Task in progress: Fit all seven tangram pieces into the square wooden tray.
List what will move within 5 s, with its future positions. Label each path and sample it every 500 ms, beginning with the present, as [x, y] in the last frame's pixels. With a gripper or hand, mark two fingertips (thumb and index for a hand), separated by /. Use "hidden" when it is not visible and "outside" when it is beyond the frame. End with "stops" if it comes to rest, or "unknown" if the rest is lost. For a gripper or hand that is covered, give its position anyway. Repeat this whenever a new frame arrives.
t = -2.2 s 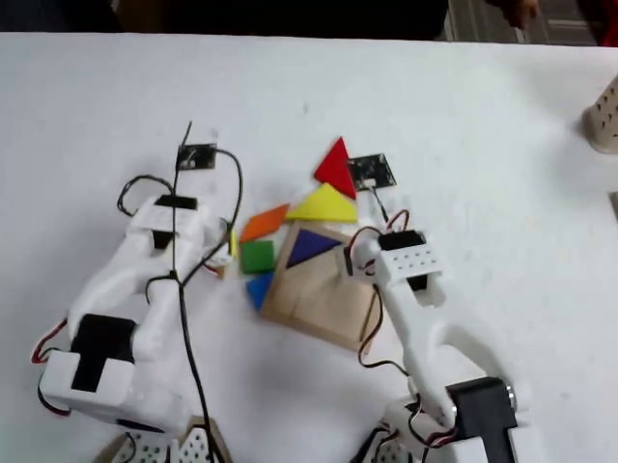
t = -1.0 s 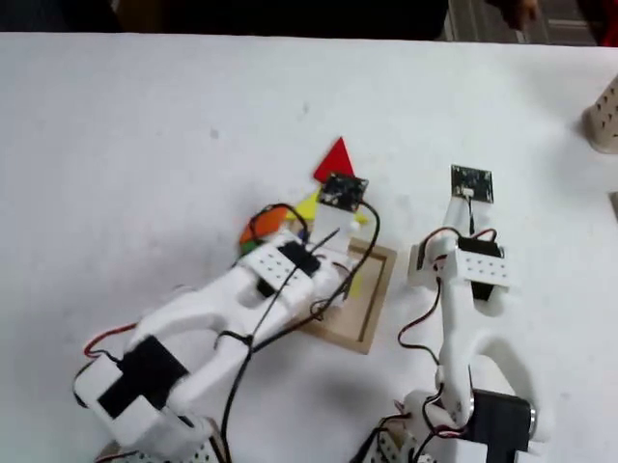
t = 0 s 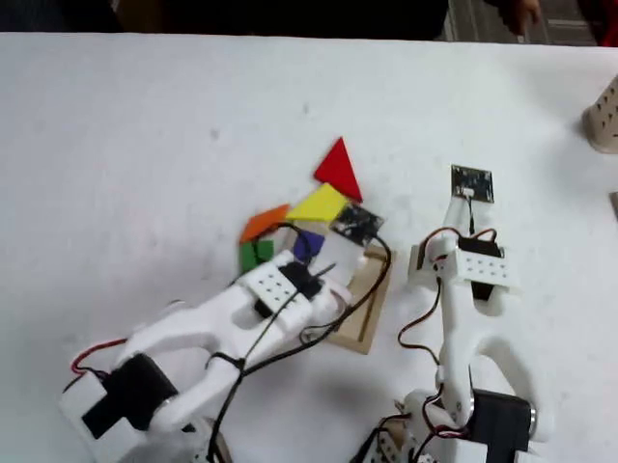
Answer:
left gripper: [314, 291]/[338, 305] [327, 290]/[348, 301] [340, 290]/[357, 298] [340, 292]/[357, 299] [346, 275]/[363, 280] [332, 276]/[351, 281] [334, 267]/[353, 271] [341, 260]/[361, 264] [269, 238]/[300, 235] [192, 205]/[222, 194] [202, 204]/[236, 208]

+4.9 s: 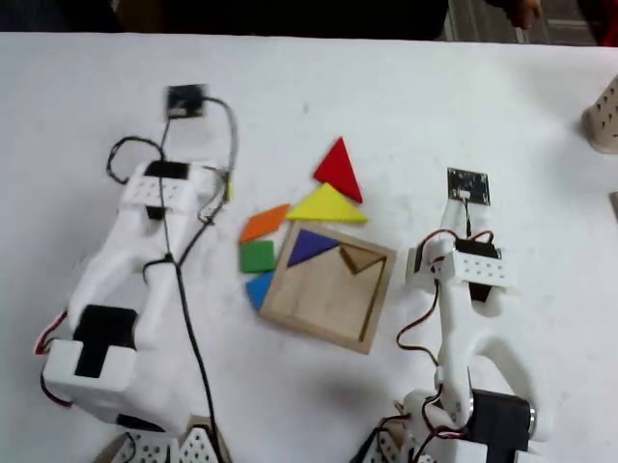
orange parallelogram: [265, 222] [265, 222] [265, 219] [254, 212] [248, 216] [247, 221] [245, 223] [240, 225] [242, 227] [276, 278] hidden
left gripper: [193, 203]/[227, 203] [237, 210]/[271, 231] [243, 215]/[270, 246] [218, 189]/[255, 205] [204, 188]/[249, 197] [203, 206]/[254, 211] [210, 224]/[258, 218] [224, 225]/[258, 222] [228, 224]/[260, 224] [268, 265]/[299, 277] [282, 292]/[302, 316]

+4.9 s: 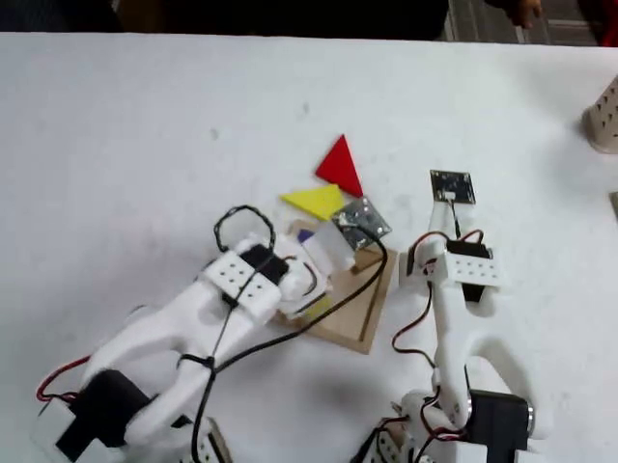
left gripper: [281, 292]/[303, 315] [288, 292]/[299, 320] [265, 285]/[282, 309] [241, 279]/[265, 297] [218, 272]/[248, 286] [184, 272]/[216, 279] [150, 272]/[183, 272] [116, 272]/[151, 265] stops
right gripper: [428, 275]/[441, 276] [428, 275]/[441, 276] [426, 275]/[440, 275] [425, 274]/[438, 275] [423, 274]/[436, 274] [386, 280]/[397, 271] [348, 286]/[357, 268] [311, 292]/[317, 265] [313, 298]/[317, 271] [315, 303]/[318, 276] [325, 296]/[330, 271]

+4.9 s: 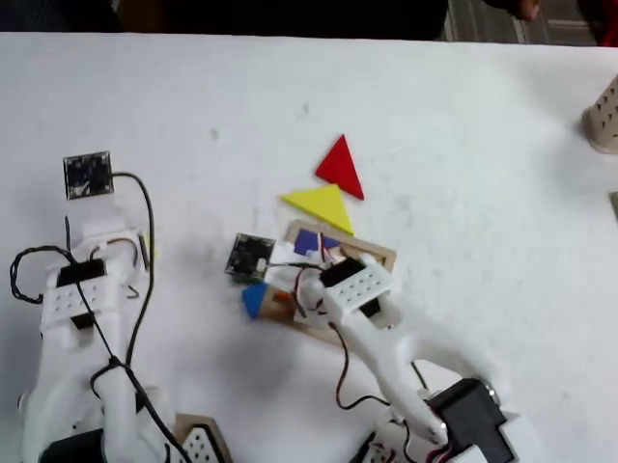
orange parallelogram: [308, 290] hidden [367, 253] [369, 254] [366, 257] [363, 257] [364, 255] [361, 261] [361, 270] stops
right gripper: [317, 303]/[322, 278] [359, 270]/[366, 246] [371, 269]/[375, 245] [373, 270]/[377, 245] [374, 268]/[379, 245] [373, 266]/[377, 247] [371, 264]/[374, 248] [369, 265]/[372, 250] [370, 263]/[374, 249] [369, 261]/[374, 248] [363, 273]/[365, 259]
human hand: [538, 8]/[528, 20] [536, 15]/[521, 34] outside [531, 29]/[521, 41] [542, 24]/[530, 37] [547, 20]/[533, 34] [542, 19]/[529, 32] [545, 16]/[533, 33] [548, 14]/[536, 32] [549, 21]/[538, 34] [554, 31]/[547, 43]

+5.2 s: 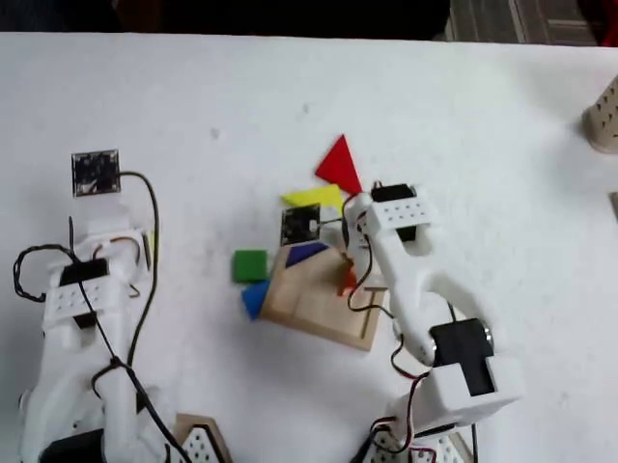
small brown triangle: [358, 258] [353, 267] [353, 270] [353, 270] [353, 270] [353, 270] [353, 270] [353, 270] [353, 270] [353, 270] hidden
orange parallelogram: [360, 274] [355, 283] [346, 306] [344, 307] [337, 309] hidden [337, 300] [330, 303] [309, 309] hidden [330, 308]
right gripper: [363, 276]/[363, 262] [363, 279]/[363, 265] [359, 303]/[358, 289] [347, 311]/[351, 298] [344, 314]/[351, 303] [332, 311]/[340, 299] [354, 293]/[365, 284] [351, 304]/[362, 294] [328, 311]/[338, 300] [299, 314]/[307, 303] [315, 293]/[324, 282]

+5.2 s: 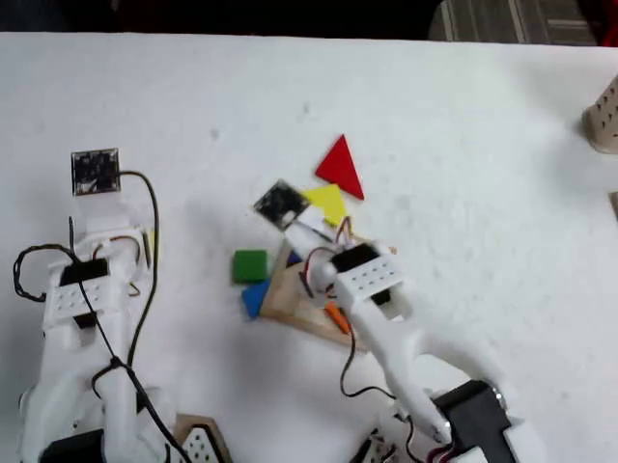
orange parallelogram: [330, 308] [332, 303] hidden hidden [328, 304] [328, 303] [328, 302] [326, 302] hidden [318, 304] [315, 302]
right gripper: [322, 285]/[331, 274] [355, 303]/[366, 294] [328, 305]/[338, 296] [301, 308]/[311, 297] [311, 296]/[321, 286] [331, 292]/[342, 283] [350, 298]/[361, 289] [334, 317]/[344, 307] [328, 313]/[338, 303] [330, 310]/[340, 301] [325, 300]/[335, 291]

